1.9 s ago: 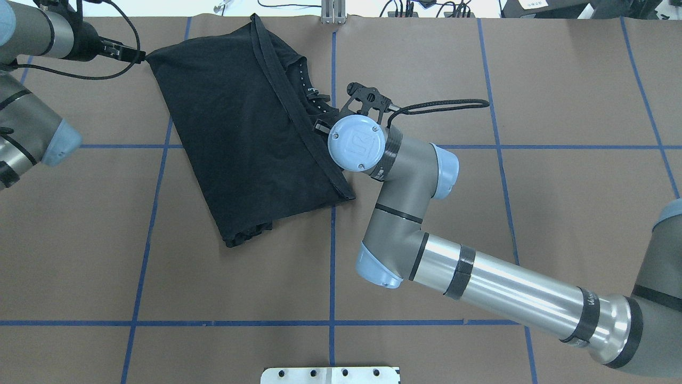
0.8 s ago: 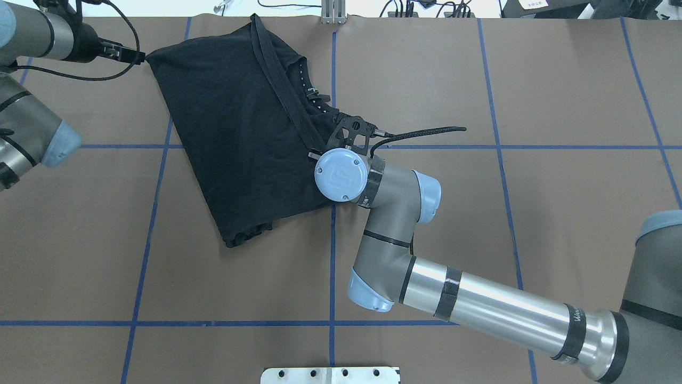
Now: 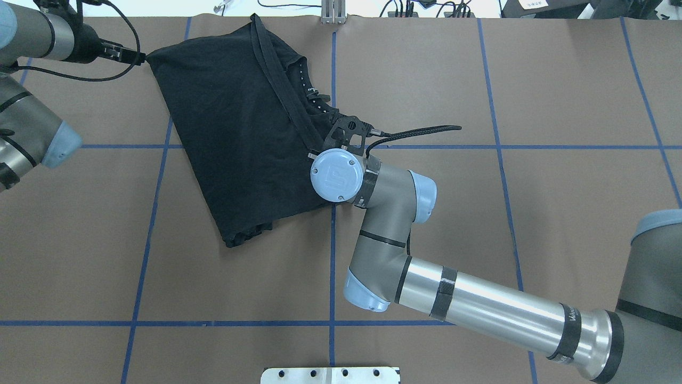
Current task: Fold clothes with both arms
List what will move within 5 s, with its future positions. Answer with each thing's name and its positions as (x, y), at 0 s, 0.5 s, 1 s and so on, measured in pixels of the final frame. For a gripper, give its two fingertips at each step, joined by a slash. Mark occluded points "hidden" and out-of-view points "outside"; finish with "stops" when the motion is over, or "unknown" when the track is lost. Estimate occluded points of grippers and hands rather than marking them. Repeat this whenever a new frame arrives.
black garment: (248, 130) (252, 134) (272, 154) (283, 174) (286, 182) stops
robot's right gripper: (333, 161)/(340, 163) (337, 162)/(338, 162) (352, 206)/(353, 206) (349, 244)/(350, 244) (348, 249)/(349, 249) (338, 232)/(366, 236) (315, 195)/(356, 199) (313, 181)/(350, 181) (324, 182)/(360, 181) (331, 182)/(366, 179) (353, 178)/(387, 171)

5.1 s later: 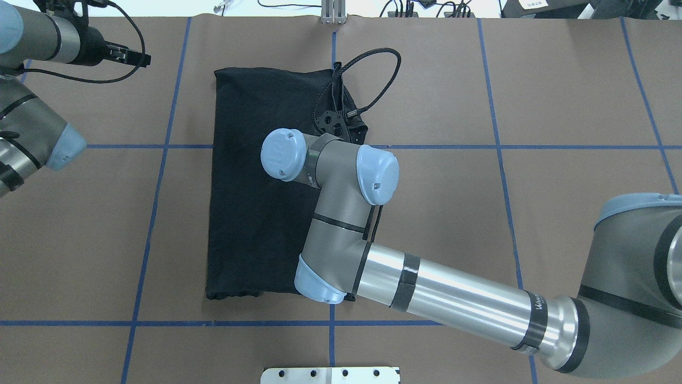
robot's left gripper: (114, 48)/(149, 60) (115, 49)/(149, 61) (119, 46)/(154, 56) (143, 90)/(177, 93) (159, 164)/(196, 164) (179, 223)/(219, 222) (186, 253)/(226, 255) (191, 277)/(232, 281) (191, 281)/(231, 285) (208, 280)/(235, 283) (215, 280)/(226, 281)
robot's right gripper: (357, 178)/(392, 171) (386, 184)/(423, 176) (358, 175)/(402, 171) (366, 175)/(414, 176) (378, 178)/(425, 179) stops

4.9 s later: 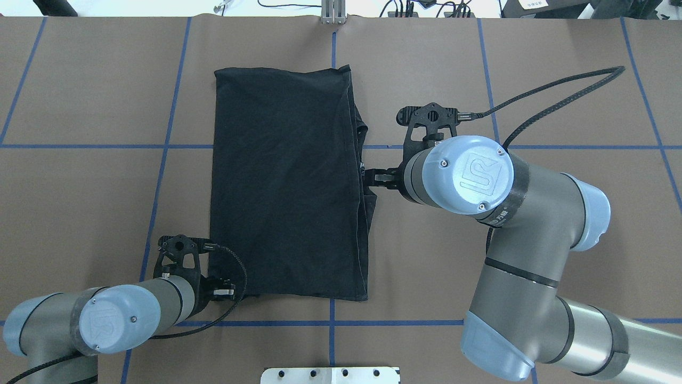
robot's right gripper: (380, 180)/(426, 181) (380, 180)/(426, 181) (380, 179)/(426, 181) (380, 179)/(427, 181) (380, 179)/(426, 180) (380, 180)/(426, 182) (361, 176)/(402, 186) (345, 193)/(379, 205) (346, 205)/(377, 216) (347, 211)/(373, 220) (349, 213)/(373, 221)

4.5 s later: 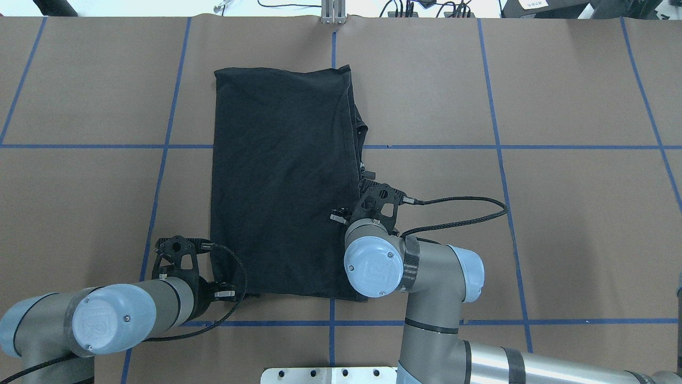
black garment: (286, 182) (286, 182) (286, 182) (286, 182) (286, 182) (291, 188) (308, 209) (319, 224) (320, 207) (321, 185) (319, 172)
robot's left gripper: (224, 286)/(224, 286) (224, 286)/(225, 286) (224, 286)/(225, 286) (224, 286)/(225, 286) (225, 286)/(226, 286) (233, 283)/(233, 283) (234, 289)/(234, 289) (228, 282)/(229, 282) (245, 222)/(245, 222) (236, 163)/(236, 163) (243, 126)/(244, 126)
robot's right gripper: (347, 211)/(373, 220) (349, 213)/(373, 221) (352, 215)/(369, 221) (355, 219)/(361, 221) (355, 221)/(359, 222) (360, 222)/(361, 222) (375, 250)/(377, 250) (378, 256)/(381, 256) (381, 212)/(383, 213) (388, 185)/(390, 185) (380, 169)/(382, 170)

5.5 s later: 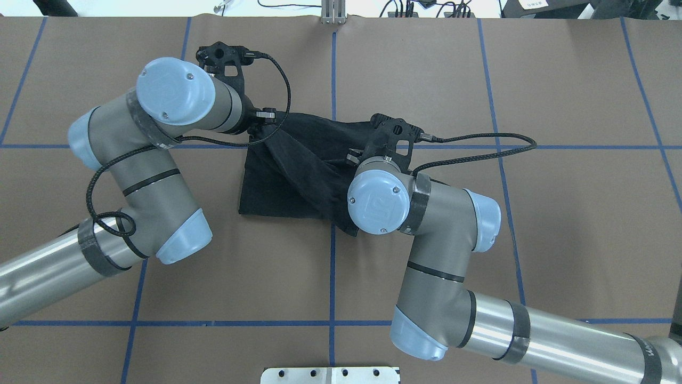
robot's left gripper: (260, 120)/(261, 120) (266, 116)/(266, 116) (258, 108)/(259, 108) (236, 89)/(261, 90) (181, 87)/(219, 97) stops
robot's right gripper: (376, 155)/(378, 156) (378, 146)/(380, 147) (384, 142)/(386, 143) (357, 124)/(389, 133) (323, 139)/(364, 148) (315, 184)/(353, 180) (329, 197)/(361, 187) (341, 200)/(356, 195) (349, 195)/(350, 195) (360, 149)/(361, 149) (380, 103)/(381, 103)

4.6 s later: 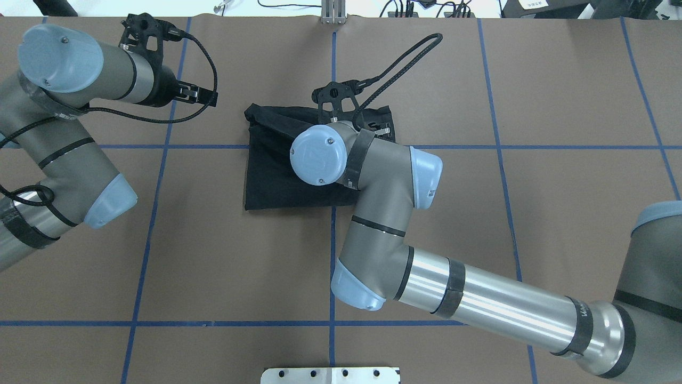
black garment: (323, 158) (323, 153) (324, 149) (324, 149) (324, 149) (324, 149) (324, 149) (324, 149) (324, 149) (324, 148) (328, 144)
robot's right gripper: (367, 132)/(368, 131) (380, 97)/(381, 97) (354, 77)/(377, 76) (328, 99)/(367, 98) (321, 160)/(356, 156) (320, 170)/(350, 162) (334, 174)/(358, 161) (337, 176)/(358, 162) (355, 152)/(355, 151) (371, 115)/(372, 115) (367, 101)/(368, 101)

